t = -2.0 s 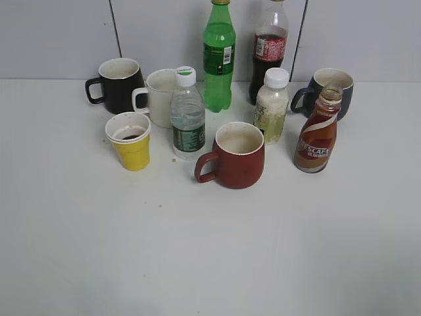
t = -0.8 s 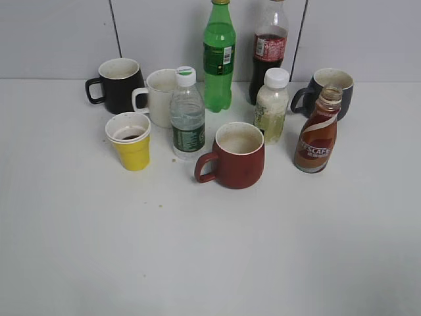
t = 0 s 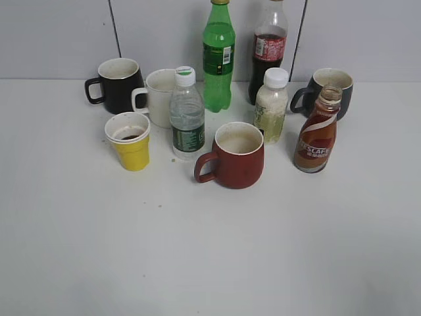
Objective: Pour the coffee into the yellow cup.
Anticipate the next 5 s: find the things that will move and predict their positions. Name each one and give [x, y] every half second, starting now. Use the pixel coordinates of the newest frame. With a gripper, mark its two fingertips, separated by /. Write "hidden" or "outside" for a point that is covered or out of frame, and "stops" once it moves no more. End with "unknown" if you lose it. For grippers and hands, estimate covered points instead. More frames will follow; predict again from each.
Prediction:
yellow paper cup: [130, 141] [130, 141] [130, 141] [130, 141] [130, 141] [130, 141] [132, 138] [135, 136] [134, 133] [130, 133] [126, 138]
robot's left gripper: outside outside outside [41, 108]/[68, 117] [75, 148]/[99, 160] [100, 150]/[122, 164] [117, 137]/[139, 153] [139, 133]/[159, 149] [140, 132]/[155, 143] [138, 133]/[152, 143] [133, 138]/[147, 148]
robot's right gripper: outside outside outside [368, 84]/[411, 78] [332, 159]/[368, 150] [317, 171]/[350, 161] [316, 166]/[349, 156] [316, 157]/[348, 147] [316, 156]/[348, 146] [312, 137]/[345, 127] [301, 143]/[331, 133]

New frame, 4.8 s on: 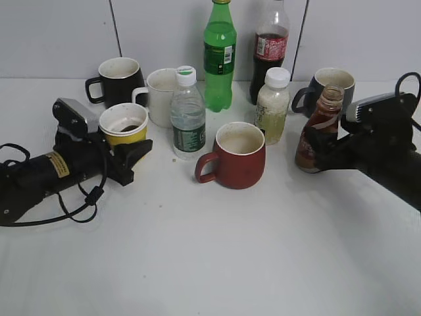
yellow paper cup: [126, 134] [126, 143] [129, 147] [142, 155] [156, 153] [170, 149] [183, 147] [193, 156] [200, 158] [204, 158] [206, 159]
brown Nescafe coffee bottle: [318, 132] [318, 132] [319, 129] [319, 128] [291, 105] [265, 94] [252, 97] [252, 99] [249, 99] stops
robot's left gripper: [136, 134]/[149, 143] [135, 143]/[149, 154] [141, 149]/[154, 161] [153, 153]/[165, 166] [163, 155]/[175, 167] [187, 143]/[198, 158] [198, 146]/[210, 162] [209, 156]/[220, 173] [207, 157]/[218, 174] [215, 158]/[226, 177] [215, 159]/[226, 177]
robot's right gripper: [308, 132]/[340, 121] [295, 155]/[323, 146] [292, 143]/[319, 135] [292, 139]/[316, 132] [270, 113]/[293, 96] [241, 115]/[260, 91] [237, 113]/[250, 83] [243, 112]/[250, 81] [244, 108]/[248, 76] [243, 102]/[246, 70] [244, 102]/[246, 70]

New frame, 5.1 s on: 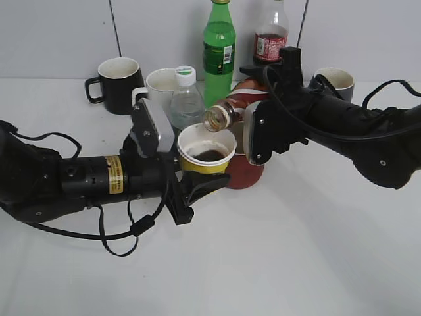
yellow paper cup: [207, 159] [207, 159] [207, 159] [208, 159] [208, 158] [209, 158] [210, 157] [209, 156] [195, 144] [155, 135] [130, 138]
brown Nescafe coffee bottle: [247, 98] [246, 98] [245, 96] [246, 94] [246, 91] [246, 88] [246, 85] [250, 81] [259, 73] [290, 88] [321, 118]
robot's left gripper: [215, 159]/[226, 178] [215, 159]/[226, 178] [215, 159]/[226, 178] [215, 159]/[226, 178] [219, 157]/[229, 176] [221, 156]/[232, 175] [222, 156]/[232, 175] [222, 156]/[232, 175] [215, 147]/[226, 165] [170, 134]/[182, 148] [143, 138]/[156, 149]
robot's right gripper: [244, 102]/[246, 70] [244, 99]/[245, 68] [245, 98]/[244, 67] [244, 92]/[244, 61] [247, 88]/[246, 57] [247, 82]/[247, 52] [247, 82]/[247, 52] [245, 83]/[250, 51] [242, 80]/[261, 51] [265, 102]/[293, 85] [297, 136]/[327, 125]

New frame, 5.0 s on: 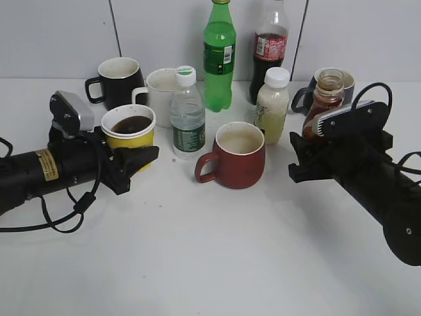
yellow paper cup: [130, 138] [131, 141] [132, 144] [136, 145] stops
brown Nescafe coffee bottle: [321, 118] [321, 126] [322, 135] [322, 138] [322, 138] [327, 134] [339, 119] [332, 117] [319, 126] [317, 130] [317, 131]
robot's left gripper: [143, 138]/[156, 149] [135, 140]/[149, 149] [141, 143]/[154, 152] [145, 145]/[157, 154] [144, 145]/[159, 155] [144, 144]/[163, 158] [137, 150]/[156, 164] [135, 153]/[154, 167] [132, 157]/[152, 171] [120, 165]/[142, 179] [97, 160]/[122, 173]
robot's right gripper: [297, 136]/[327, 125] [299, 154]/[328, 146] [300, 154]/[329, 146] [300, 154]/[330, 146] [300, 154]/[330, 146] [304, 150]/[334, 143] [317, 135]/[346, 131] [303, 123]/[330, 118] [292, 143]/[317, 137] [290, 150]/[322, 143] [302, 153]/[336, 147]

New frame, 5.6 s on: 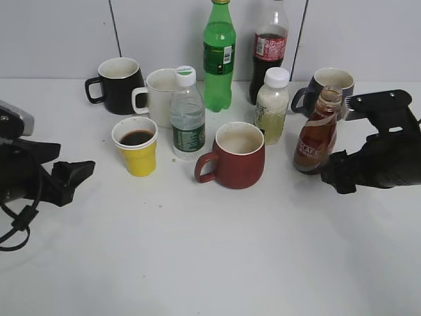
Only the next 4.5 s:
robot's left gripper: [61, 151]/[91, 165] [1, 156]/[39, 165] outside outside stops
robot's right gripper: [327, 173]/[363, 167] [367, 155]/[409, 148] outside outside outside stops

